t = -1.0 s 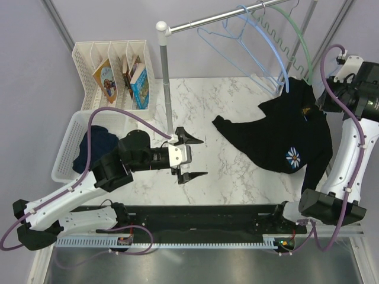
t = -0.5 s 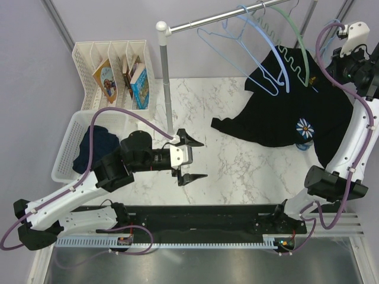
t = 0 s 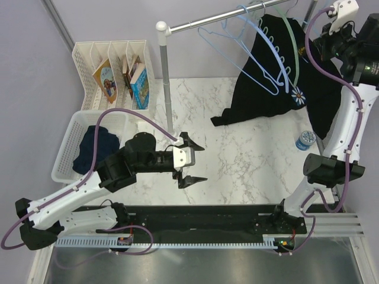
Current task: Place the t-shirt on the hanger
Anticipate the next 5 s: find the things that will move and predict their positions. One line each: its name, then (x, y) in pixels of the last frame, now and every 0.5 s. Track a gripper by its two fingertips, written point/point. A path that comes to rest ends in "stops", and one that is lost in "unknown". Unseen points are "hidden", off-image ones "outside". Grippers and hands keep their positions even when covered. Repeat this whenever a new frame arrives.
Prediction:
black t-shirt with daisy print: (287, 77) (276, 69) (275, 70) (274, 71) (277, 70) (277, 70) (279, 70) (282, 70) (285, 71) (282, 71) (275, 72)
thin blue wire hanger: (242, 58) (242, 58) (242, 58) (242, 58) (242, 58) (242, 58) (241, 58) (242, 57) (242, 56) (238, 55) (231, 55)
thick blue plastic hanger: (265, 50) (265, 50) (265, 50) (265, 50) (266, 50) (265, 48) (264, 46) (261, 43) (256, 41) stops
green hanger with wavy bar: (279, 44) (285, 40) (283, 41) (280, 41) (281, 45) (280, 41) (276, 38) (277, 38) (278, 38) (278, 37) (277, 35)
pale blue wire hanger: (303, 43) (293, 36) (291, 35) (288, 35) (291, 35) (291, 35) (291, 35) (292, 35) (295, 35) (294, 35) (290, 35)
robot's left gripper: (205, 151)/(207, 178) (202, 155)/(204, 182) (202, 155)/(204, 182) (200, 155)/(202, 182) (191, 149)/(198, 173) (179, 143)/(190, 163) (174, 141)/(186, 159) (173, 139)/(185, 157) (172, 141)/(184, 160) stops
robot's right gripper: (316, 40)/(316, 40) (307, 30)/(307, 30) (304, 28)/(304, 28) (299, 34)/(299, 34) (309, 39)/(332, 31) (305, 88)/(334, 72) (253, 152)/(256, 135) (238, 117)/(241, 102) (247, 104)/(247, 104) (261, 112)/(261, 111) (248, 133)/(250, 121)

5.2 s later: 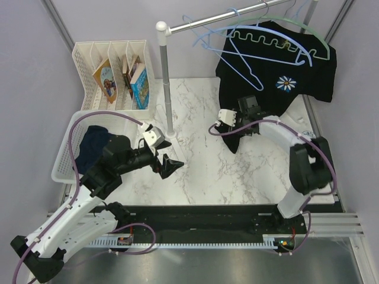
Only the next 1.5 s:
thin blue wire hanger: (229, 54) (227, 59) (225, 62) (233, 56)
robot's left gripper: (172, 144)/(183, 162) (169, 150)/(181, 167) (158, 153)/(172, 168) (137, 149)/(153, 163)
robot's right gripper: (246, 130)/(247, 119) (263, 116)/(267, 101) (242, 136)/(247, 116) (264, 160)/(278, 140)

